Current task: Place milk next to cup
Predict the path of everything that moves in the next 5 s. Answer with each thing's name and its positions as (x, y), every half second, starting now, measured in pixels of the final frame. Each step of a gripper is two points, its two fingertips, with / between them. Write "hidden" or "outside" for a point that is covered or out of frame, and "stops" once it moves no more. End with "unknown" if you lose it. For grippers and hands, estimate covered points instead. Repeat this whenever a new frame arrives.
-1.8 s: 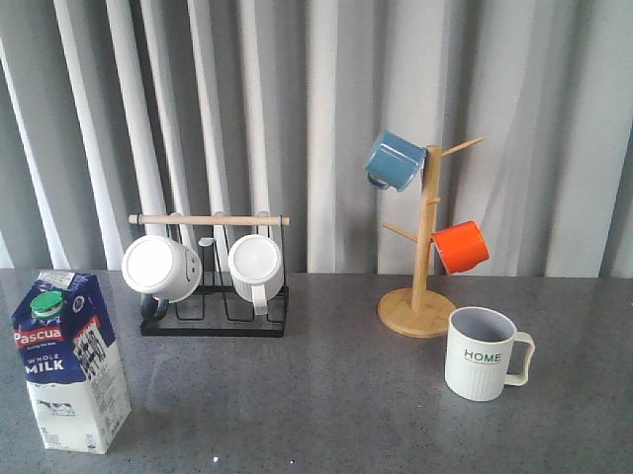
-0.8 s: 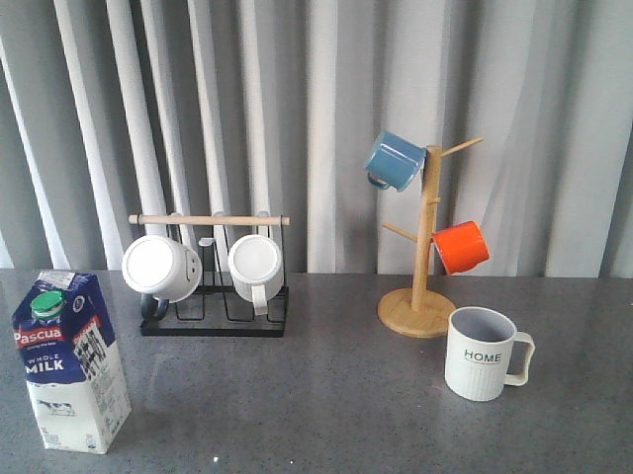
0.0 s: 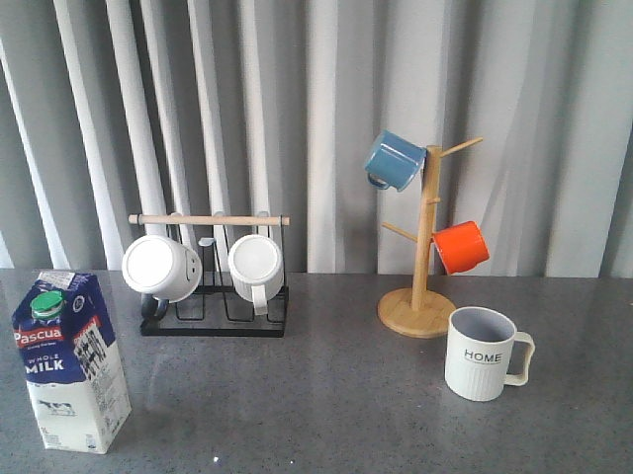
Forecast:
white HOME mug: (487, 354) (487, 354) (487, 354) (487, 354) (487, 354) (488, 354) (491, 354) (494, 354) (431, 347) (320, 390) (320, 390)
robot's left gripper: outside outside outside/(2, 262) outside/(12, 254) stops
robot's right gripper: outside outside (574, 340)/outside (545, 357)/(602, 350) (548, 374)/(598, 375) (543, 373)/(591, 370) (530, 365)/(577, 363) (520, 356)/(551, 355) (459, 332)/(461, 331) (358, 373)/(363, 373) (362, 395)/(385, 389)

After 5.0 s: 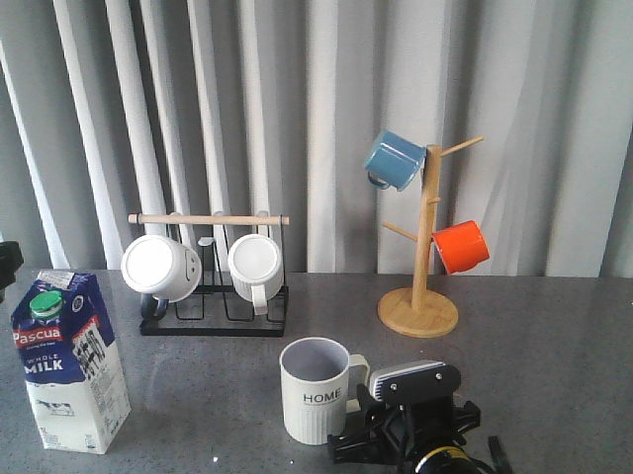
blue and white milk carton: (72, 361) (72, 361) (72, 361) (72, 361) (72, 361) (72, 361) (69, 360) (64, 349) (90, 304) (184, 312) (228, 337)
robot's left gripper: outside/(12, 254) outside/(12, 254) outside/(12, 254) outside/(12, 254) outside/(60, 250) (34, 296)/(98, 295) (50, 326)/(100, 325) (54, 316)/(86, 314) (79, 263)/(113, 260) (182, 276)/(216, 273) (216, 308)/(248, 305)
robot's right gripper: (363, 395)/(385, 389) (461, 283)/(487, 274) (544, 235)/(544, 235) stops

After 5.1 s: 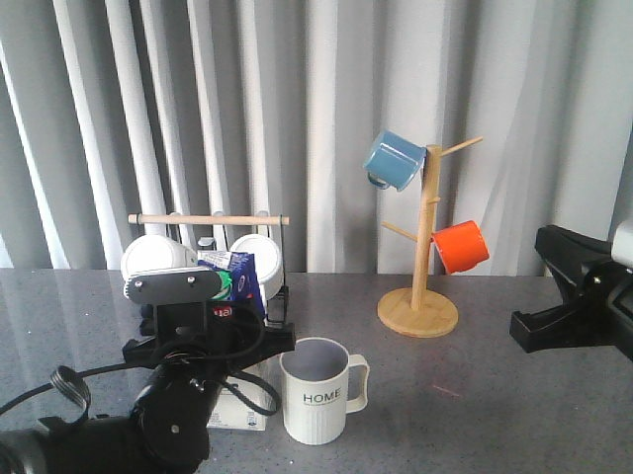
blue and white milk carton: (230, 341) (229, 357) stops
robot's left gripper: (215, 309)/(247, 305) (216, 326)/(248, 323) (217, 327)/(249, 324) (214, 327)/(246, 323) (198, 323)/(259, 321) (124, 178)/(142, 174) (148, 170)/(149, 170) (252, 308)/(252, 308) outside outside outside

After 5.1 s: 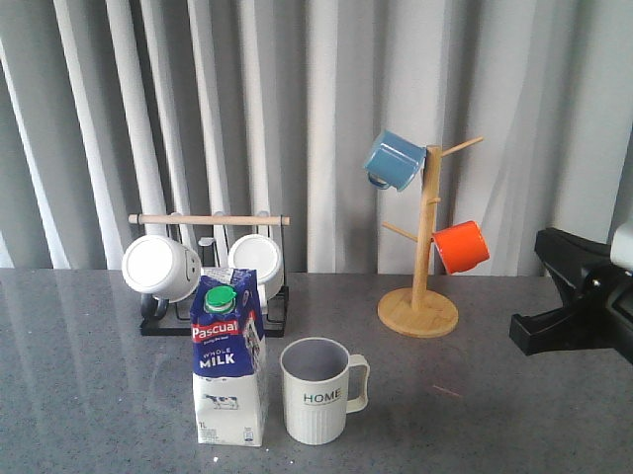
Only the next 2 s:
robot's right gripper: (543, 241)/(543, 241) (544, 237)/(544, 237) outside outside outside

